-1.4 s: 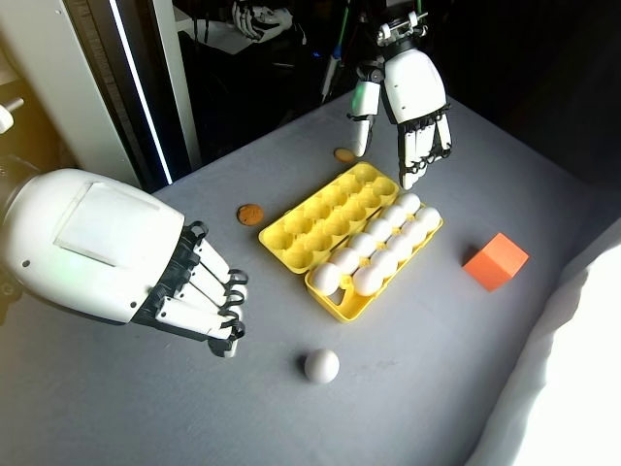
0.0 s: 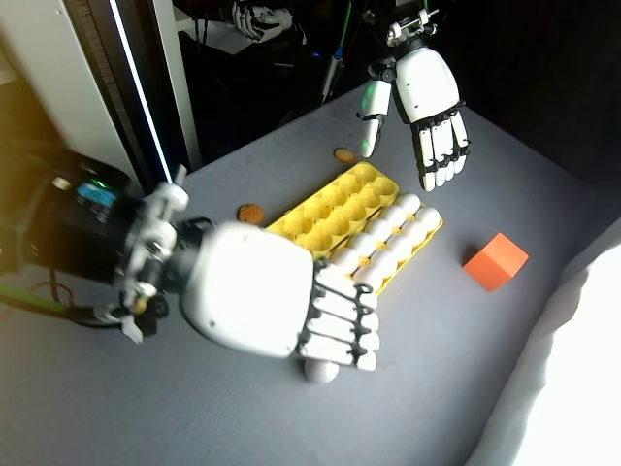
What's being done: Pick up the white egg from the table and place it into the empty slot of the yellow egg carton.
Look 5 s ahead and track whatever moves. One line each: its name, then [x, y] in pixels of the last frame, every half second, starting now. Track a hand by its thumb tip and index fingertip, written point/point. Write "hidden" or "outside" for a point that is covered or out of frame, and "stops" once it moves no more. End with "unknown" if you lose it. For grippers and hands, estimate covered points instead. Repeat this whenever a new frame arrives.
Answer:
left robot hand: [301, 286]/[371, 302] [324, 312]/[389, 334] [320, 337]/[378, 356] [319, 345]/[372, 361] [316, 350]/[358, 362] [313, 354]/[344, 363] [310, 356]/[335, 363] [318, 350]/[344, 356] [336, 325]/[365, 329] [343, 297]/[370, 297] [336, 288]/[363, 286]
right robot hand: [366, 155]/[429, 189] [369, 155]/[434, 189] [381, 156]/[445, 190] [385, 154]/[449, 187] [384, 154]/[446, 187] stops

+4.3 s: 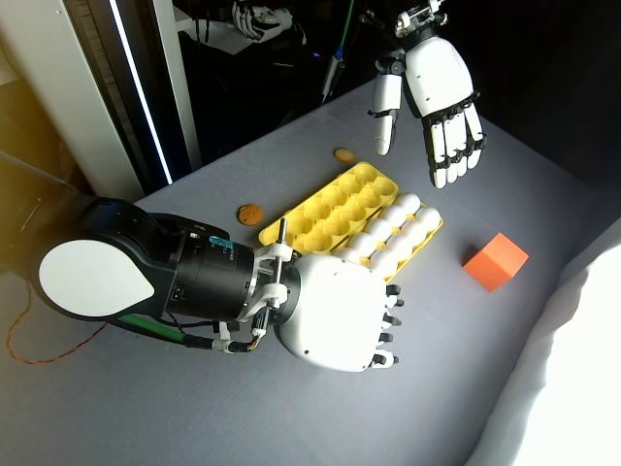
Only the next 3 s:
left robot hand: [345, 301]/[374, 302] [339, 292]/[366, 290] [335, 287]/[361, 285] [330, 288]/[358, 288] [327, 288]/[365, 289] [331, 288]/[389, 292] [335, 289]/[403, 299]

